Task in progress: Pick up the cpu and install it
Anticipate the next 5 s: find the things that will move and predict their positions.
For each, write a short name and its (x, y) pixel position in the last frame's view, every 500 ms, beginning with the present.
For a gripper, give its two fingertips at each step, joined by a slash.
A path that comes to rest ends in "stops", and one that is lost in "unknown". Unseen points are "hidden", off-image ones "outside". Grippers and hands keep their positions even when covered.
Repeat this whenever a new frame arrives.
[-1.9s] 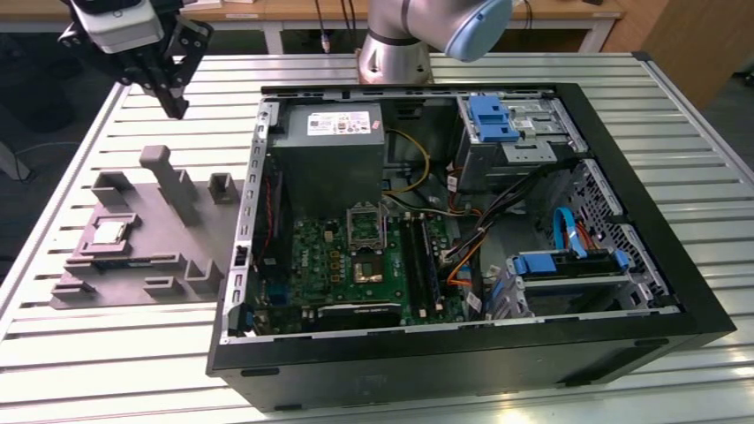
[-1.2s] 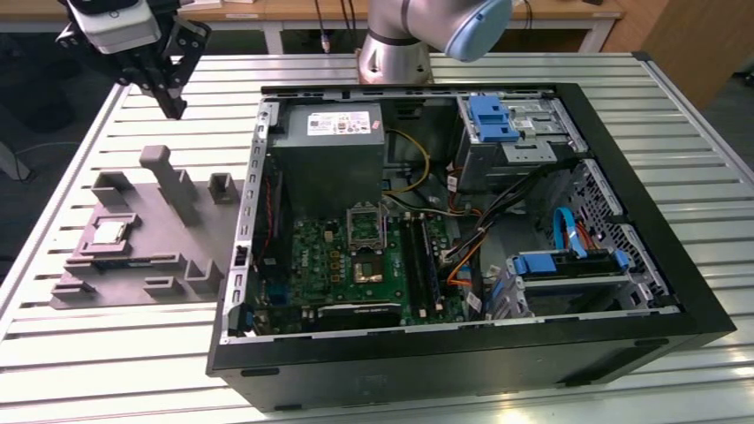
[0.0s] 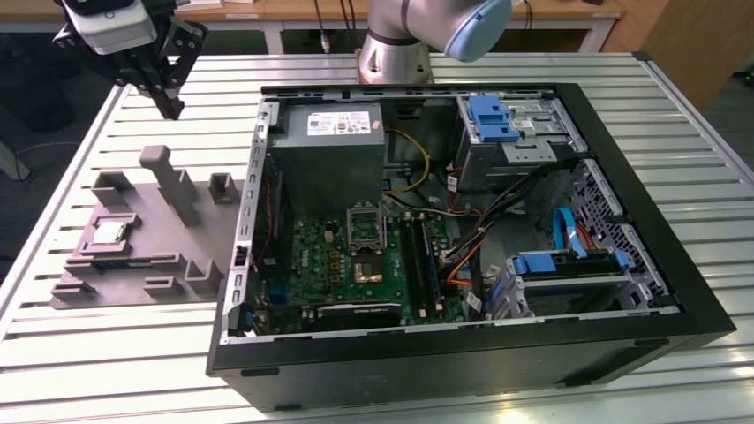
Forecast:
gripper: (177, 121)/(176, 121) (174, 121)/(174, 121) (172, 121)/(171, 121) (169, 121)/(169, 122) (168, 122)/(167, 122) (166, 122)/(165, 122) (165, 122)/(164, 122) (163, 122)/(163, 122) stops

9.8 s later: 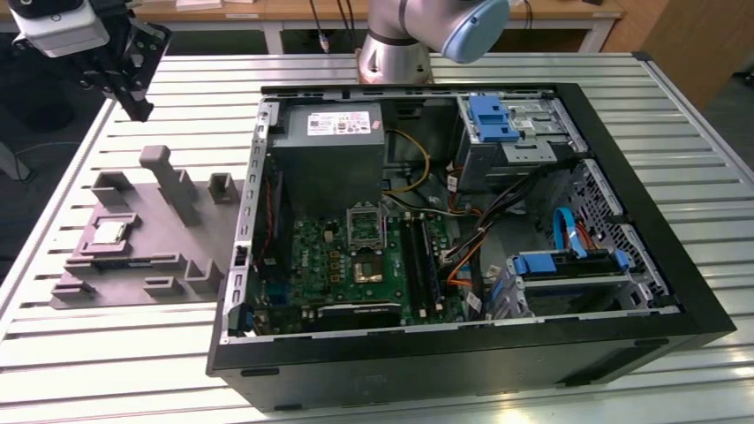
gripper: (146, 124)/(145, 124) (145, 124)/(144, 124) (143, 124)/(143, 124) (142, 124)/(141, 124) (140, 124)/(140, 124) (139, 124)/(138, 124) (137, 125)/(137, 125) (136, 125)/(135, 125) (128, 125)/(127, 125) (116, 126)/(116, 126) (104, 127)/(104, 127)

